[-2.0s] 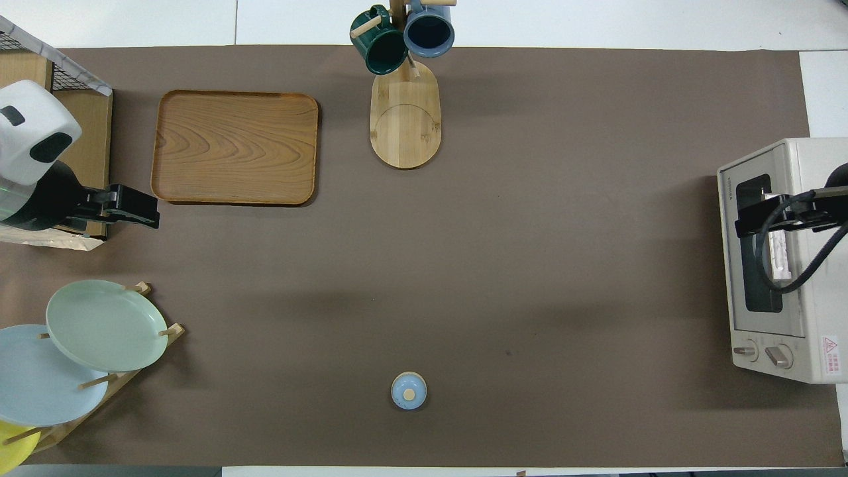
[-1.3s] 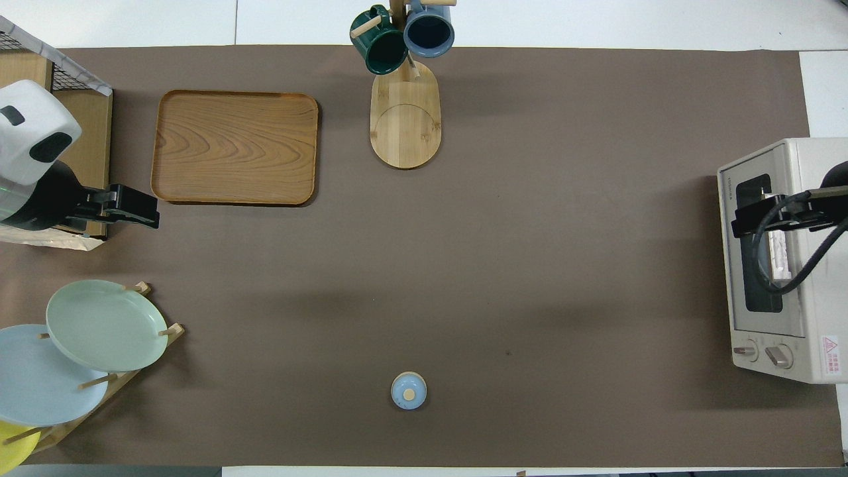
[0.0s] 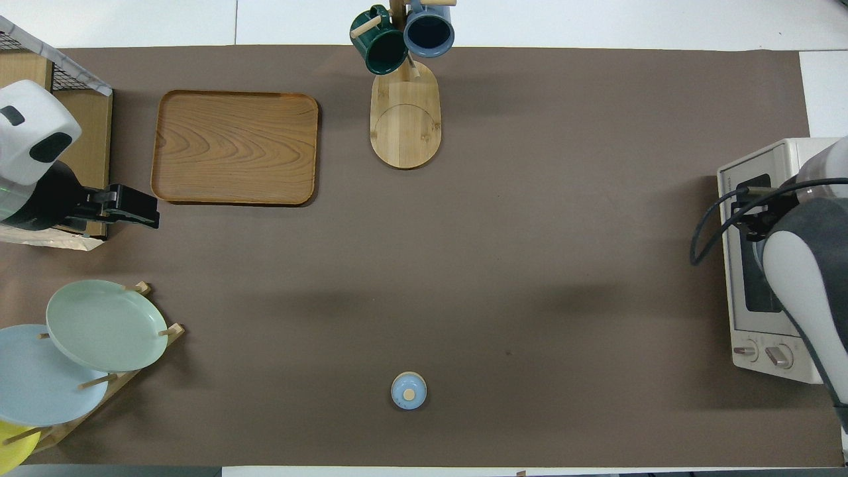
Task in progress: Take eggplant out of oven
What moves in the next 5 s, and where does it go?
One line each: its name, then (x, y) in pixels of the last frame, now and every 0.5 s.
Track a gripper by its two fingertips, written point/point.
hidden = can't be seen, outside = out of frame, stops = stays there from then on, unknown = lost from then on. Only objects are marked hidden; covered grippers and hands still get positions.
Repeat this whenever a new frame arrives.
toaster oven door: (761, 242) (761, 242) (761, 242) (752, 242) (725, 243) (695, 247) (686, 249) stops
light blue plate: hidden hidden hidden hidden hidden hidden (787, 244) hidden (746, 240) (739, 239) (686, 231)
robot's right gripper: (754, 233)/(754, 233) (761, 234)/(760, 234) (789, 240)/(789, 240) (781, 242)/(780, 242) (721, 242)/(721, 243) (639, 246)/(638, 246) (610, 245)/(610, 245) (687, 236)/(652, 238) (722, 245)/(689, 250) (703, 254)/(696, 255) (634, 244)/(632, 244)

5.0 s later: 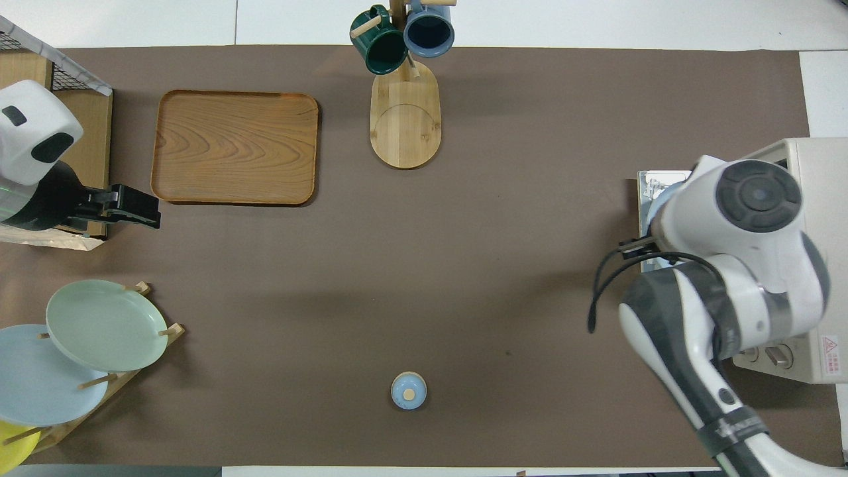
toaster oven door: (686, 249) (686, 249) (686, 249) (686, 249) (686, 249) (686, 249) (686, 249) (686, 249) (688, 248) (704, 246) (740, 242)
light blue plate: (694, 231) (518, 243) (447, 250) (415, 253) stops
dark purple eggplant: hidden (530, 242) (463, 251) hidden (416, 256) (416, 256) (416, 256) (416, 256) hidden hidden (322, 190)
robot's left gripper: (151, 218)/(83, 221) (149, 218)/(81, 220) (140, 212)/(72, 216) (135, 207)/(67, 212) (143, 199)/(76, 203) (275, 210)/(214, 208) (409, 242)/(359, 239) (438, 262)/(392, 256) (433, 261)/(399, 256) (409, 242)/(394, 241) (332, 181)/(317, 182)
robot's right gripper: (642, 245)/(641, 245) (461, 258)/(460, 259) (378, 260)/(377, 260) (376, 253)/(361, 253) (491, 223)/(489, 223) (597, 241)/(597, 241) (623, 250)/(622, 250) (634, 255)/(633, 255) (639, 255)/(637, 255) (677, 245)/(675, 246) (752, 245)/(747, 246)

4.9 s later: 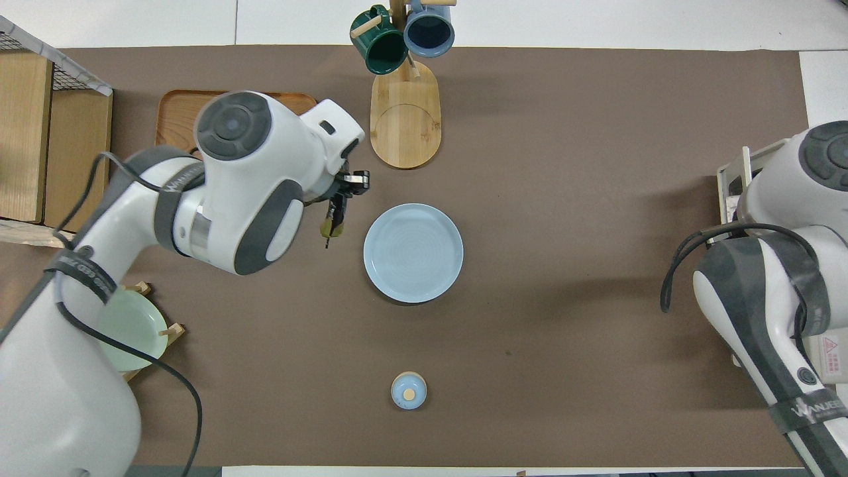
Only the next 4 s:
toaster oven door: (735, 242) (759, 242) stops
dark purple eggplant: (338, 196) (248, 159) (240, 160) stops
robot's left gripper: (355, 194)/(339, 195) (257, 160)/(242, 161) (251, 163)/(237, 163) (248, 163)/(234, 163) (250, 147)/(205, 148) (178, 135)/(123, 138) (122, 203)/(55, 206) (137, 233)/(70, 234) (131, 225)/(62, 228)
robot's right gripper: (742, 243)/(738, 244) (782, 258)/(775, 260) (794, 258)/(765, 261) (806, 246)/(737, 253) (799, 228)/(729, 237) (805, 223)/(734, 232) (813, 219)/(741, 227) stops

